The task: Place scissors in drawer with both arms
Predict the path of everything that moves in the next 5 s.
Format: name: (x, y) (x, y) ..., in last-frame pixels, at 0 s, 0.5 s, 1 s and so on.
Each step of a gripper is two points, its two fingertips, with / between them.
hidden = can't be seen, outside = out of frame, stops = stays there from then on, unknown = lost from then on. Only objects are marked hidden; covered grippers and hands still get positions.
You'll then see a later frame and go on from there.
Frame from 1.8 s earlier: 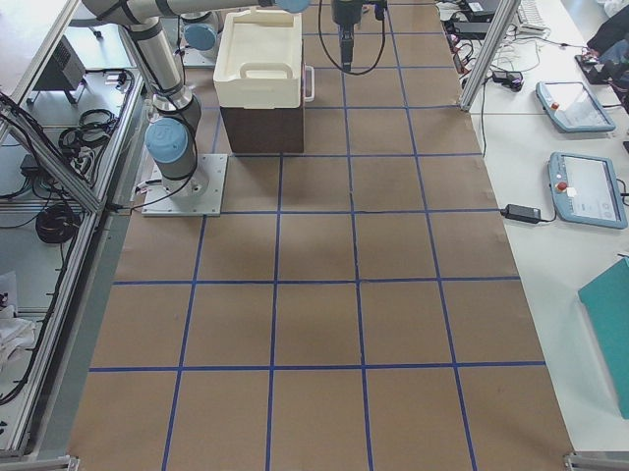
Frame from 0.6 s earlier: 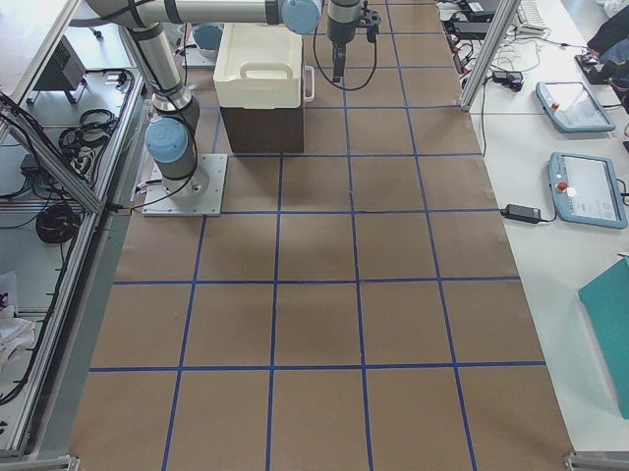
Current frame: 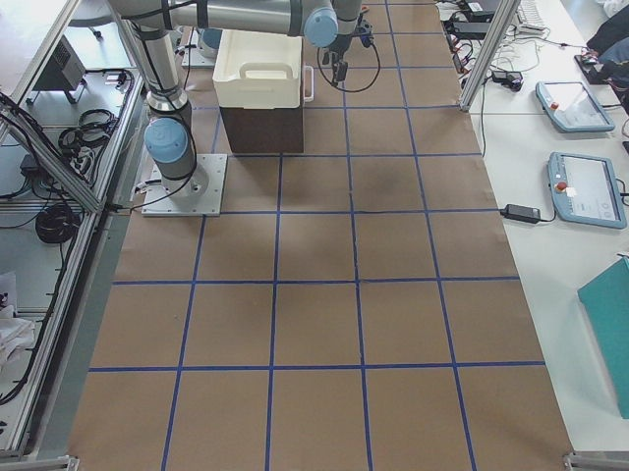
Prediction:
robot's left gripper: outside outside outside (361, 2)/(342, 1) (364, 4)/(346, 4) (368, 10)/(350, 11) (368, 13)/(350, 13) (366, 15)/(349, 15) (365, 16)/(350, 16) stops
robot's right gripper: (324, 71)/(338, 89) (322, 81)/(345, 90) (318, 80)/(342, 83) (316, 83)/(340, 85) (312, 84)/(335, 88) (313, 84)/(336, 89) (310, 86)/(332, 91) (307, 85)/(330, 91) (307, 88)/(329, 94) (310, 90)/(328, 95) (316, 92)/(329, 95)

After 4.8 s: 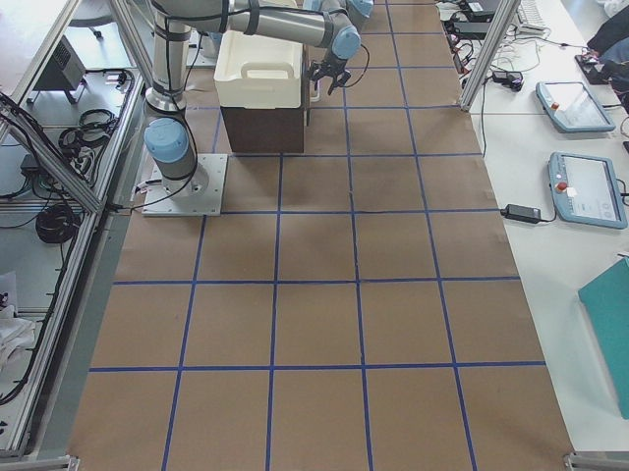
wooden drawer with white handle: (284, 90) (290, 90) (295, 90) (299, 90) (303, 90) (307, 90) (314, 91) (320, 91) (324, 92) stops
robot's left gripper: (362, 18)/(354, 17) (363, 11)/(356, 11) (363, 7)/(356, 7) (363, 5)/(355, 5) (362, 2)/(355, 2) stops
robot's right gripper: (313, 91)/(329, 95) (322, 94)/(335, 96) (326, 91)/(345, 94) (327, 90)/(346, 94) (332, 90)/(347, 93) (340, 92)/(355, 95) (348, 96)/(364, 99) (353, 96)/(368, 99) (358, 97)/(373, 99) (360, 97)/(375, 99) (363, 97)/(378, 98)

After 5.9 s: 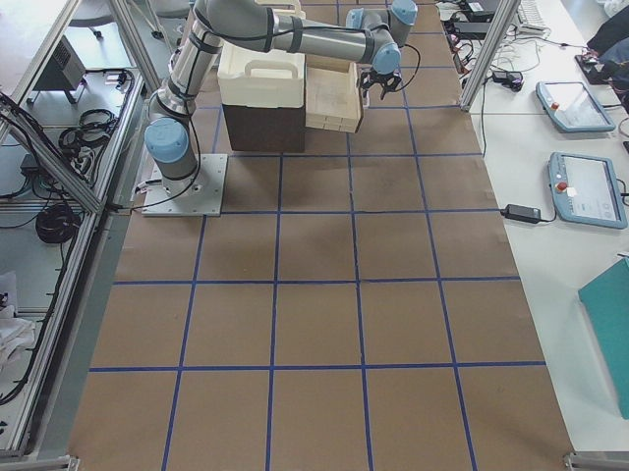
orange-handled scissors: hidden hidden hidden hidden hidden (342, 36) (338, 53) (334, 69) (331, 77) (328, 84) (327, 87)
robot's left gripper: outside outside outside (359, 0)/outside (352, 16)/(343, 16) (348, 33)/(338, 33) (344, 56)/(334, 57) (338, 72)/(329, 73) (335, 80)/(326, 81) (333, 85)/(323, 85) (340, 81)/(319, 82)
robot's right gripper: (364, 97)/(381, 99) (364, 93)/(386, 96) (360, 74)/(386, 78) (343, 59)/(369, 72) (325, 51)/(338, 70) (326, 47)/(328, 66) (326, 47)/(328, 66) (329, 46)/(329, 65) (331, 46)/(332, 65) stops

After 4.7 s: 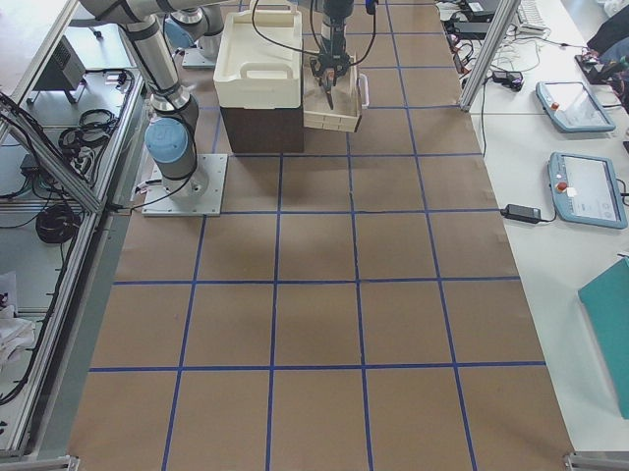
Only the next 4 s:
robot's left gripper: (333, 85)/(322, 86) (345, 72)/(323, 75) (362, 26)/(340, 33) outside outside outside stops

